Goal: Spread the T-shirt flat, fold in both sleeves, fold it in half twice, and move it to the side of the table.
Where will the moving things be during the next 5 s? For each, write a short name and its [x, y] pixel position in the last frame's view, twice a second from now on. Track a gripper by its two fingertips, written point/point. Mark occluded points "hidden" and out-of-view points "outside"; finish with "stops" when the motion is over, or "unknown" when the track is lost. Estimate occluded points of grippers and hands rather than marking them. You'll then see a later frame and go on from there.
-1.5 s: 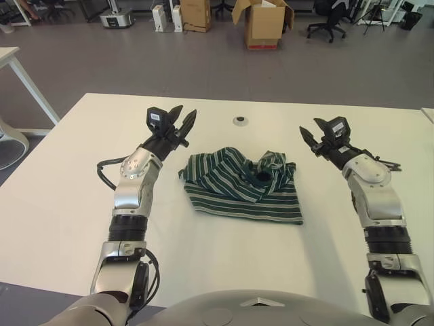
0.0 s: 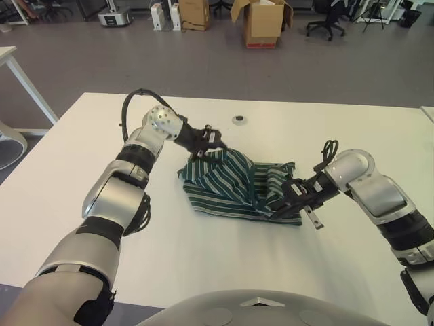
green striped T-shirt: [241, 188] [241, 203] [241, 218] [241, 228] [246, 223] [242, 223] [232, 230] [223, 236] [223, 218] [226, 131] [240, 84]
left gripper: [227, 148]/[224, 163] [233, 157]/[231, 170] [240, 165]/[238, 178] [242, 162]/[244, 173] [242, 145]/[243, 158] [239, 158]/[238, 170] [227, 172]/[227, 184] [218, 186]/[218, 196] [211, 175]/[210, 178] [176, 61]/[175, 64] [169, 6]/[169, 8]
right gripper: [269, 219]/[270, 207] [268, 247]/[269, 239] [268, 276]/[267, 271] [267, 293]/[265, 290] [270, 200]/[269, 196] [245, 185]/[245, 181] [238, 191]/[238, 188] [233, 196]/[233, 193] [244, 179]/[244, 176] [299, 93]/[301, 89] [328, 25]/[331, 22]

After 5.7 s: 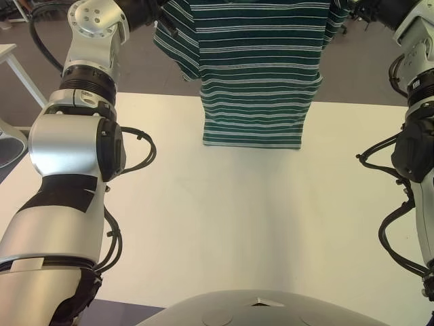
green striped T-shirt: [254, 62] [259, 80] [262, 84] [262, 84] [257, 135] [245, 213] [242, 230] [241, 231] [241, 231] [242, 231] [248, 240]
left gripper: [186, 0]/[186, 0] [167, 0]/[167, 1] [167, 2]/[167, 5] [185, 38]/[185, 42] [183, 136]/[182, 140] [176, 260]/[174, 263] [181, 226]/[175, 236] [188, 235]/[183, 245] [190, 240]/[185, 250] [189, 240]/[184, 251] [185, 254]/[180, 263]
right gripper: [335, 0]/[338, 0] [366, 0]/[367, 0] [374, 0]/[375, 0] [353, 25]/[354, 23] [337, 119]/[337, 114] [318, 262]/[319, 254] [314, 228]/[313, 221] [311, 229]/[310, 223] [305, 233]/[304, 228] [301, 233]/[301, 229] [344, 257]/[344, 253]

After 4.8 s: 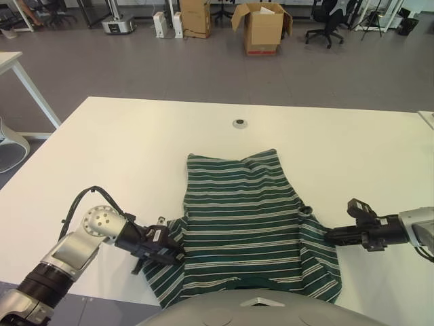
green striped T-shirt: [243, 236] [256, 244] [248, 238] [251, 238] [247, 237] [234, 217] [225, 206] stops
left gripper: [186, 253]/[180, 263] [184, 255]/[180, 263] [200, 149]/[200, 157] [218, 164]/[217, 170] [208, 166]/[207, 172] [198, 143]/[196, 149] [166, 153]/[168, 156] [139, 186]/[148, 188] [127, 217]/[140, 219] [98, 191]/[111, 192] [125, 164]/[136, 166]
right gripper: [324, 238]/[324, 234] [374, 285]/[374, 280] [304, 153]/[307, 149] [277, 164]/[275, 160] [282, 175]/[282, 171] [282, 146]/[279, 138] [303, 162]/[304, 157] [317, 189]/[321, 187] [316, 199]/[319, 197] [314, 201]/[317, 199] [304, 209]/[309, 206]

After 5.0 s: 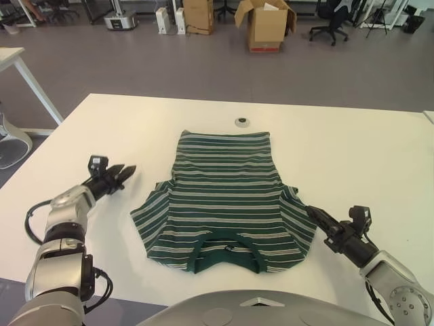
green striped T-shirt: [225, 206] [225, 206] [224, 206] [224, 206] [224, 206] [226, 205] [229, 206] [232, 206] [233, 206] [237, 207] [241, 207]
left gripper: [125, 164]/[136, 166] [127, 185]/[132, 189] [127, 203]/[130, 209] [135, 211]/[136, 218] [138, 218]/[139, 222] [146, 199]/[146, 202] [180, 204]/[181, 209] [200, 203]/[203, 208] [183, 158]/[186, 160] [185, 158]/[187, 161] [187, 159]/[189, 162]
right gripper: [304, 209]/[309, 206] [300, 213]/[303, 209] [299, 215]/[302, 210] [302, 213]/[304, 209] [303, 211]/[305, 208] [301, 212]/[304, 209] [300, 212]/[302, 208] [305, 212]/[308, 209] [324, 215]/[329, 212] [323, 216]/[326, 213] [321, 217]/[323, 213]

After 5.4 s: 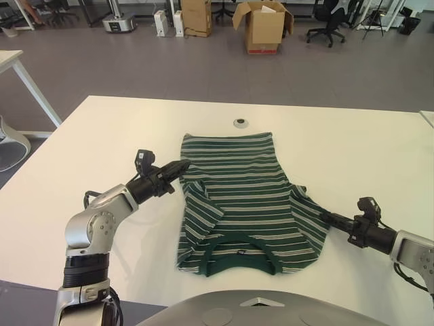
green striped T-shirt: [244, 208] [239, 207] [235, 206] [234, 206] [232, 206] [211, 229] [203, 228] [202, 212] [195, 205] [192, 203] [191, 201]
left gripper: [189, 160]/[191, 163] [190, 164]/[194, 167] [190, 175]/[193, 179] [183, 212]/[180, 223] [196, 235]/[192, 245] [193, 279]/[191, 283] [184, 252]/[183, 257] [176, 207]/[177, 211] [167, 207]/[169, 210] [154, 214]/[157, 218] [156, 212]/[159, 219]
right gripper: [319, 217]/[321, 214] [286, 211]/[287, 208] [263, 210]/[263, 204] [283, 229]/[281, 212] [276, 243]/[273, 229] [273, 272]/[271, 266] [274, 219]/[273, 215] [249, 162]/[249, 157] [230, 148]/[230, 144] [223, 137]/[222, 133] [223, 136]/[223, 133]

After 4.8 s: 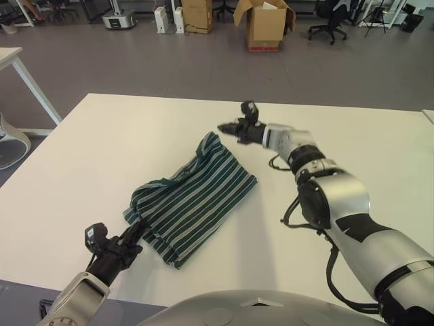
green striped T-shirt: [191, 201] [191, 201] [192, 203] [201, 203] [215, 204] [224, 213] [228, 211] [232, 210] [233, 220] [233, 233] [233, 246]
left gripper: [146, 218]/[150, 223] [171, 203]/[172, 214] [197, 196]/[196, 214] [212, 193]/[213, 211] [217, 181]/[218, 200] [220, 211]/[217, 234] [208, 223]/[203, 246] [195, 236]/[189, 258] [194, 257]/[189, 275] [195, 281]/[192, 292] [197, 304]/[195, 309]
right gripper: [219, 130]/[218, 126] [230, 146]/[231, 143] [241, 166]/[243, 162] [249, 179]/[250, 174] [254, 165]/[256, 161] [260, 168]/[262, 164] [272, 202]/[271, 192] [284, 236]/[280, 221] [284, 253]/[281, 238] [281, 265]/[279, 252] [279, 276]/[277, 266]

